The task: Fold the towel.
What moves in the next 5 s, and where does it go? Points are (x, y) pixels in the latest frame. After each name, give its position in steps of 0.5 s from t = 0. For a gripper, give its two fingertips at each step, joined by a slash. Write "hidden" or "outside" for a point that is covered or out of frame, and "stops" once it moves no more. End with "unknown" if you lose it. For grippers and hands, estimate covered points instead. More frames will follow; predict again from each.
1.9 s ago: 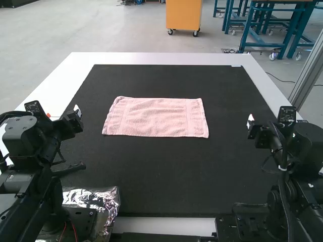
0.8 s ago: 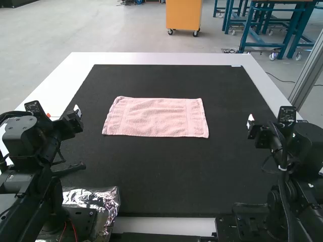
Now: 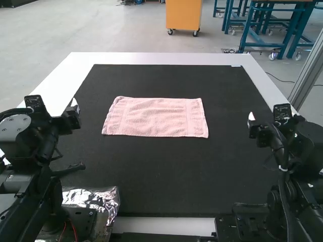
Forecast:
robot's left gripper: (43, 108)/(73, 102) (35, 89)/(70, 94) (44, 67)/(75, 70) (83, 107)/(104, 105) (97, 102)/(116, 100) (97, 101)/(116, 102) (99, 101)/(117, 103) (100, 105)/(118, 107) (105, 107)/(116, 108) (113, 107)/(113, 107) (108, 90)/(109, 90)
robot's right gripper: (253, 113)/(284, 108) (260, 100)/(293, 88) (248, 76)/(277, 71) (214, 112)/(234, 110) (201, 104)/(219, 101) (196, 108)/(213, 105) (195, 107)/(211, 104) (195, 107)/(211, 103) (199, 106)/(205, 105) (200, 105)/(200, 105) (203, 93)/(203, 93)

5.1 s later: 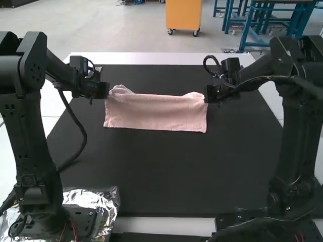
pink towel: (155, 111) (155, 117) (156, 122) (156, 124) (156, 123) (156, 123) (171, 117) (155, 119) (151, 120) (146, 120) (144, 120)
robot's left gripper: (109, 94)/(109, 94) (106, 104)/(106, 104) (105, 118)/(106, 118) (91, 119)/(109, 115) (90, 118)/(108, 113) (90, 115)/(108, 110) (90, 107)/(108, 102) (84, 105)/(103, 100) (80, 110)/(99, 106) (80, 113)/(99, 108) (81, 116)/(100, 112)
robot's right gripper: (204, 96)/(204, 96) (206, 106)/(206, 106) (206, 123)/(210, 123) (200, 116)/(217, 115) (197, 123)/(214, 122) (202, 123)/(202, 123) (209, 102)/(209, 102) (165, 108)/(165, 108) (144, 111)/(144, 111) (130, 115)/(132, 115) (116, 99)/(125, 96)

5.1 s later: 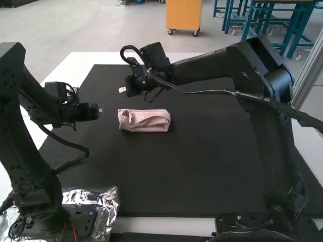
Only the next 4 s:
robot's left gripper: (81, 116)/(100, 111) (78, 108)/(98, 104) (77, 105)/(97, 101) (78, 88)/(99, 85) (75, 59)/(98, 56) (37, 30)/(69, 29) (23, 44)/(58, 45) (40, 77)/(73, 78) (56, 116)/(81, 110)
robot's right gripper: (120, 90)/(121, 90) (139, 113)/(139, 113) (138, 121)/(138, 121) (140, 98)/(144, 97) outside outside (313, 36)/outside (274, 75)/(314, 71) (249, 116)/(278, 114)

